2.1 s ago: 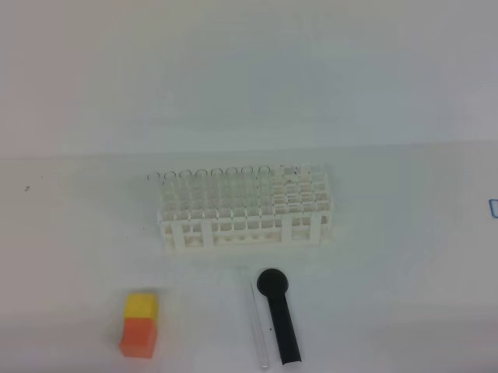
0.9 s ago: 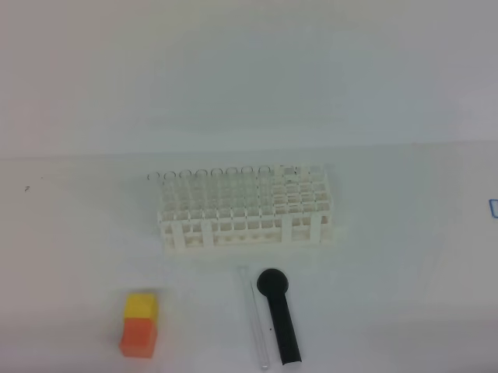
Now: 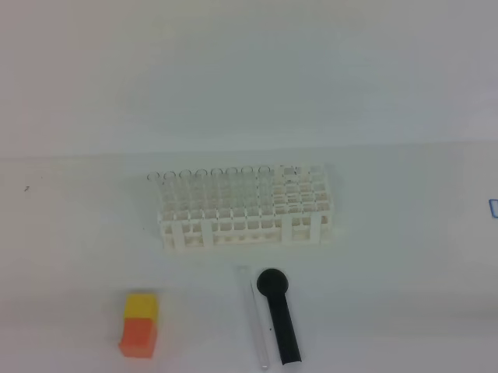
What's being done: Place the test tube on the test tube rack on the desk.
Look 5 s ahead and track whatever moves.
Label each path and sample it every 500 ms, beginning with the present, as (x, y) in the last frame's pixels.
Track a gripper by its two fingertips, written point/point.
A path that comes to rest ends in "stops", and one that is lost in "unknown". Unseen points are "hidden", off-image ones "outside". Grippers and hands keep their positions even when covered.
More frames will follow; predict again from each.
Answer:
clear glass test tube: (254, 318) (254, 318) (254, 318) (254, 318) (254, 318) (254, 318) (254, 318) (254, 318) (252, 317) (231, 258) (199, 161)
left gripper: outside outside outside (189, 316)/(190, 330) (256, 318)/(245, 331) (271, 319)/(247, 328) (272, 333)/(245, 338) (269, 341)/(247, 345) (263, 341)/(249, 344) (238, 295)/(236, 300) (201, 222)/(212, 229)

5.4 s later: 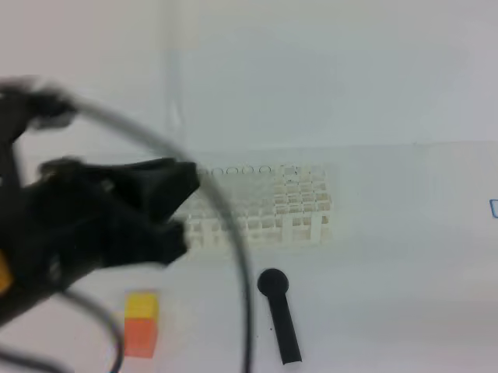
clear glass test tube: (173, 84) (112, 194) (171, 211) (185, 214) (199, 222) (202, 224) (204, 227) (209, 222) (241, 172) (243, 168) (244, 166)
left gripper: (171, 163)/(193, 173) (156, 251)/(183, 274) (196, 263)/(220, 285) (212, 263)/(237, 288) (219, 271)/(240, 295) (219, 274)/(241, 297) (221, 275)/(244, 301) (204, 274)/(235, 306) (156, 293)/(183, 320) (92, 326)/(105, 340) (47, 338)/(59, 350)
right gripper: outside outside (464, 191)/(455, 240) (240, 148)/(218, 205) (185, 155)/(160, 216) (167, 161)/(145, 206) (167, 161)/(156, 185) (172, 155)/(160, 180) (211, 92)/(196, 113) (213, 87)/(198, 110) (214, 85)/(198, 109)

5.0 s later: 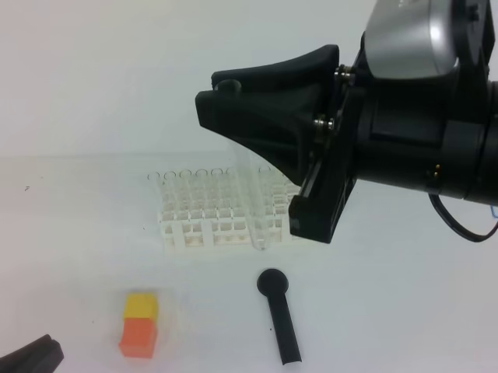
clear glass test tube: (244, 166) (271, 140) (359, 85) (293, 119) (282, 133) (282, 150) (283, 159) (279, 176) (279, 179) (279, 185) (279, 185)
right gripper: (214, 85)/(198, 109) (247, 60)/(230, 79) (354, 11)/(332, 23) (294, 60)/(275, 67) (283, 71)/(265, 79) (288, 96)/(271, 101) (290, 109)/(274, 112) (283, 134)/(268, 138) (286, 136)/(270, 140) (286, 149)/(272, 153) (287, 142)/(270, 146)

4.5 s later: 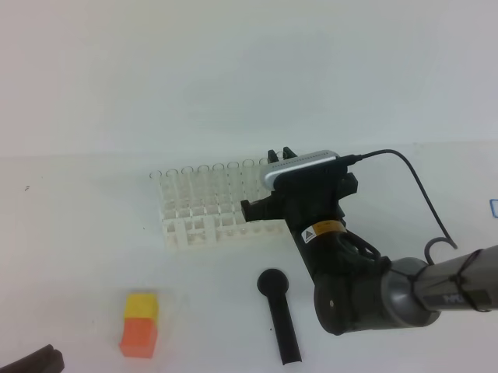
right gripper: (286, 149)/(272, 153) (287, 142)/(270, 146) (287, 134)/(269, 140) (288, 127)/(268, 133) (306, 138)/(275, 146) (325, 150)/(283, 160) outside outside outside outside outside

